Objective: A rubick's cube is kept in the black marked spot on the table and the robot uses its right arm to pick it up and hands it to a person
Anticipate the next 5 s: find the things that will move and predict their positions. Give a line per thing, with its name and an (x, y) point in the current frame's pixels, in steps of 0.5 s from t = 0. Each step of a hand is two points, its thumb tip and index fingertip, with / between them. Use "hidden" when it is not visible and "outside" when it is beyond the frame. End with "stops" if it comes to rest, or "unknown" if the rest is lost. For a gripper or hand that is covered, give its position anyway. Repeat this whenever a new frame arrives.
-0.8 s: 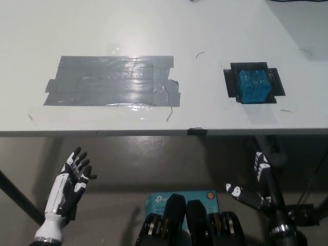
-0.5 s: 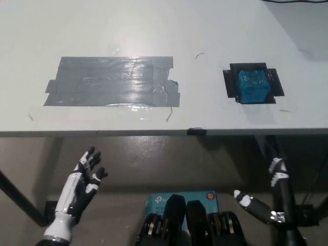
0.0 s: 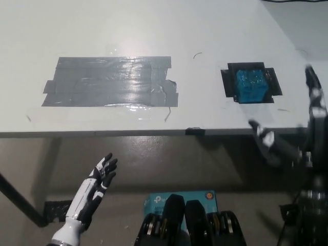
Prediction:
blue Rubik's cube: (254, 87) (254, 87) (254, 87) (254, 87) (254, 87) (252, 85) (249, 83) (254, 80) (264, 74) (276, 44) (284, 17)
left robot hand: (114, 173)/(111, 154) (96, 182)/(114, 173) (92, 182)/(112, 173) (101, 176)/(108, 158) (103, 181)/(108, 161) (105, 180)/(109, 161) (107, 176)/(110, 157) (108, 169)/(111, 150) (108, 165)/(111, 146) (107, 165)/(111, 146) (105, 164)/(112, 146)
right robot hand: (250, 121)/(309, 66) (263, 116)/(317, 57) (271, 111)/(321, 53) (262, 98)/(303, 47) (242, 89)/(270, 48) (234, 93)/(262, 56) (233, 86)/(261, 55) (240, 76)/(267, 59) (255, 65)/(273, 57) (276, 31)/(290, 27) (291, 2)/(307, 0)

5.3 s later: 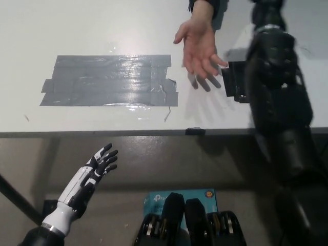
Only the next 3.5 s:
blue Rubik's cube: hidden (180, 7) (189, 35) hidden hidden hidden hidden hidden
left robot hand: (104, 163)/(111, 144) (108, 163)/(113, 143) (110, 162)/(114, 142) (110, 156)/(115, 136) (108, 150)/(116, 133) (107, 143)/(119, 129) (107, 138)/(124, 126) (103, 171)/(120, 157)
right robot hand: outside (167, 1)/(197, 0) (178, 38)/(198, 4) (186, 53)/(210, 12) (191, 37)/(219, 0) (221, 81)/(251, 33) (262, 140)/(296, 89) (264, 184)/(303, 146)
human hand: (175, 43)/(192, 73) (159, 28)/(178, 56) (171, 19)/(177, 52) outside outside outside outside outside

